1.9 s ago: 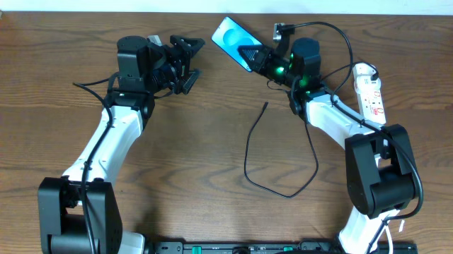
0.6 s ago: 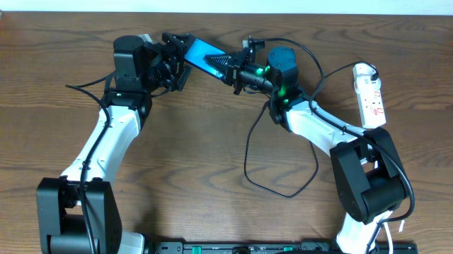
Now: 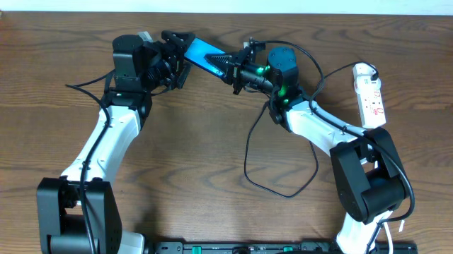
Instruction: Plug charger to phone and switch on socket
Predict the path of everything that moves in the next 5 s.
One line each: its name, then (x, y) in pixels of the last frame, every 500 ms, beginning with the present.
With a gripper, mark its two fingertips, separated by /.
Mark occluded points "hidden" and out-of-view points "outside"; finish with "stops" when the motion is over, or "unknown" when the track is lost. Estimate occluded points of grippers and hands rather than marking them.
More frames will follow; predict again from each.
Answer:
blue-screen smartphone: (202, 56) (201, 56) (200, 55) (200, 54) (193, 60) (193, 60) (193, 60) (193, 59) (190, 59) (172, 57) (155, 53)
robot's left gripper: (188, 61)/(193, 35) (188, 60)/(193, 36) (190, 59)/(191, 38) (190, 59)/(191, 39) (190, 60)/(191, 39) (190, 57)/(191, 42) (190, 53)/(190, 47) (190, 50)/(190, 49) (189, 51)/(189, 49) (173, 48)/(173, 47) (144, 42)/(144, 41)
robot's right gripper: (204, 58)/(204, 58) (203, 58)/(203, 58) (203, 57)/(203, 57) (203, 56)/(203, 56) (193, 63)/(193, 63) (193, 62)/(193, 62) (193, 62)/(193, 62) (193, 61)/(193, 62) (194, 51)/(192, 69) (195, 46)/(192, 74) (202, 44)/(206, 65)

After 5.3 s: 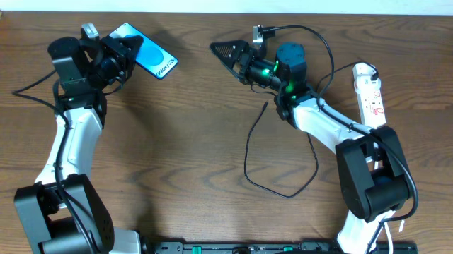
robot's right gripper: (211, 46)/(220, 61) (218, 64)/(239, 79) (228, 66)/(258, 79) (239, 79)/(265, 93) (253, 87)/(275, 109) (252, 94)/(272, 114) (251, 100)/(270, 118) (253, 101)/(269, 118) (254, 104)/(267, 118) (254, 105)/(266, 117) (257, 108)/(263, 113)

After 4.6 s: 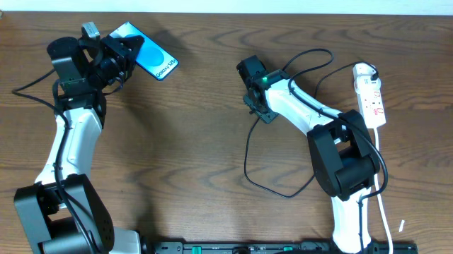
blue-screen smartphone: (144, 51) (144, 51) (144, 51) (144, 51) (144, 51) (144, 51) (144, 51) (144, 49) (145, 48) (150, 45) (154, 48)
black charger cable: (296, 134) (296, 134) (296, 134) (296, 134) (296, 134) (294, 133) (284, 127) (275, 121) (273, 125) (269, 126) (267, 125)
robot's left gripper: (140, 40)/(141, 39) (141, 40)/(141, 39) (141, 40)/(141, 39) (141, 40)/(141, 39) (141, 40)/(141, 39) (141, 40)/(141, 39) (141, 40)/(141, 39) (141, 36)/(141, 36) (144, 35)/(144, 34) (153, 30)/(153, 30) (159, 37)/(160, 37)
robot's right gripper: (255, 105)/(266, 117) (258, 107)/(263, 113) (262, 106)/(266, 111) (260, 107)/(264, 112) (258, 108)/(263, 113) (260, 111)/(260, 111) (238, 98)/(238, 98) (205, 79)/(206, 80) (200, 94)/(200, 94) (190, 100)/(190, 100) (184, 100)/(184, 100)

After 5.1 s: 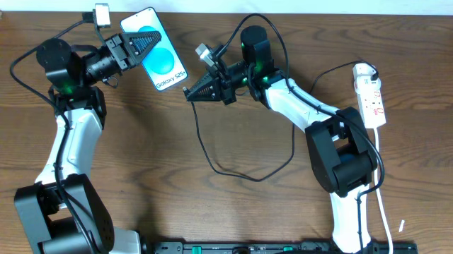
robot's left gripper: (159, 37)/(160, 37) (159, 36)/(159, 36) (159, 36)/(159, 36) (160, 38)/(160, 38) (168, 40)/(168, 40) stops

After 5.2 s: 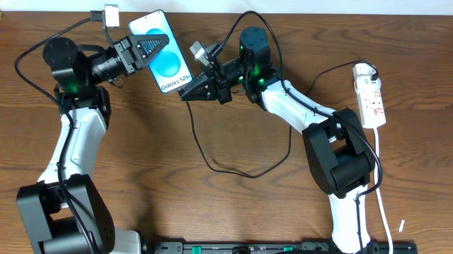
blue-screen smartphone: (161, 52) (160, 51) (159, 50) (157, 49) (157, 48) (157, 48) (156, 47) (155, 44) (154, 44) (155, 44) (156, 47)
robot's right gripper: (179, 98)/(179, 98) (178, 97)/(178, 97) (177, 96)/(177, 96) (176, 94)/(176, 94) (175, 91)/(175, 91) (175, 90)/(175, 90) (174, 88)/(174, 88) (172, 83)/(172, 83) (172, 83)/(172, 83) (172, 83)/(172, 83) (173, 84)/(171, 76)

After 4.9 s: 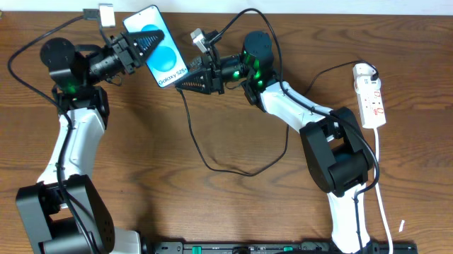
robot's right gripper: (173, 84)/(171, 78) (175, 90)/(170, 74) (179, 98)/(171, 83) (177, 95)/(173, 87) (172, 93)/(172, 93) (172, 93)/(172, 93) (172, 94)/(172, 94) (172, 96)/(172, 96) (172, 95)/(172, 95) (171, 92)/(171, 92) (170, 90)/(170, 90)

